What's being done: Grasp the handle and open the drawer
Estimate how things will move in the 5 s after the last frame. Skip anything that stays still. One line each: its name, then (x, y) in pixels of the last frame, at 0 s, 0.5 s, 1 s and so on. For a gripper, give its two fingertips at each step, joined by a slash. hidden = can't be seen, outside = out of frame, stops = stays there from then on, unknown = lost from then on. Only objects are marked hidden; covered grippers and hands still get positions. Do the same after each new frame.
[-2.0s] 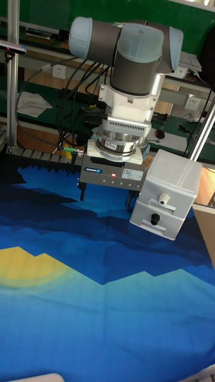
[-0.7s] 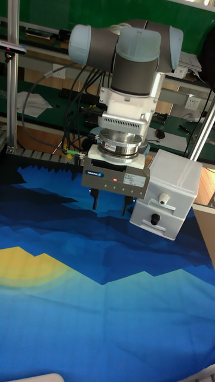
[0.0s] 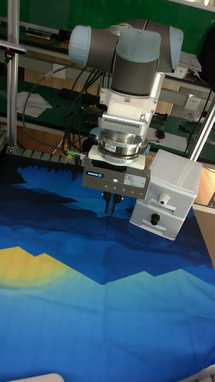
black two-finger gripper: (106, 213)/(111, 214) (108, 214)/(114, 215) (111, 215)/(117, 216) (116, 216)/(122, 217) (120, 210)/(126, 211) (126, 204)/(132, 205) (136, 194)/(140, 195) (138, 189)/(143, 190) (134, 191)/(139, 191) (133, 193)/(138, 194) (135, 195)/(140, 196)

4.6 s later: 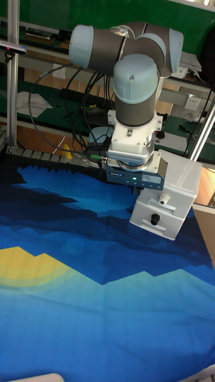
black two-finger gripper: (134, 194)/(138, 195) (136, 196)/(140, 197) (137, 197)/(142, 198) (137, 198)/(142, 199) (137, 199)/(142, 200) (137, 200)/(142, 201) (138, 202)/(143, 202) (138, 203)/(144, 204) (139, 205)/(144, 206) stops

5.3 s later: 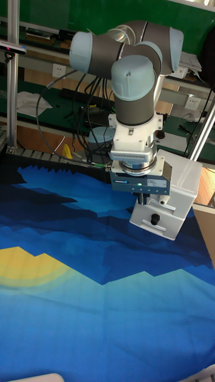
black two-finger gripper: (140, 204)/(145, 205) (144, 204)/(149, 205) (148, 204)/(153, 204) (150, 206)/(155, 206) (151, 208)/(157, 208) (152, 210)/(158, 210) (151, 213)/(157, 213) (152, 216)/(157, 216) (152, 218)/(157, 218) (151, 216)/(156, 217) (150, 213)/(155, 214)

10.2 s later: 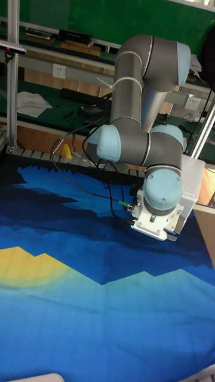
white drawer with black knob: (159, 221) (160, 222) (161, 222) (161, 224) (162, 225) (162, 225) (162, 226) (163, 227) (163, 227) stops
white plastic drawer cabinet: (169, 194) (169, 195) (170, 196) (170, 197) (171, 199) (171, 199) (172, 200) stops
black two-finger gripper: (152, 217)/(157, 219) (153, 220)/(159, 221) (155, 222)/(160, 224) (155, 224)/(160, 226) (156, 226)/(161, 227) (156, 227)/(161, 229) (156, 229)/(161, 230) (156, 230)/(161, 231) (157, 231)/(163, 232) (159, 231)/(164, 233) (158, 232)/(164, 234)

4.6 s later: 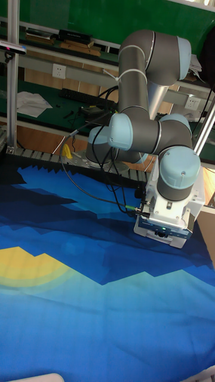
white drawer with black knob: (164, 228) (163, 229) (163, 230) (162, 231) (162, 231) (163, 232) (162, 232) (162, 233) (161, 234) (161, 236) (160, 236)
black two-finger gripper: (159, 232)/(164, 233) (158, 233)/(164, 234) (158, 234)/(163, 235) (156, 234)/(161, 236) (156, 235)/(162, 236) (157, 236)/(163, 237) (157, 237)/(162, 238) (157, 238)/(162, 239) (156, 239)/(161, 240) (155, 240)/(160, 241) (154, 241)/(160, 242)

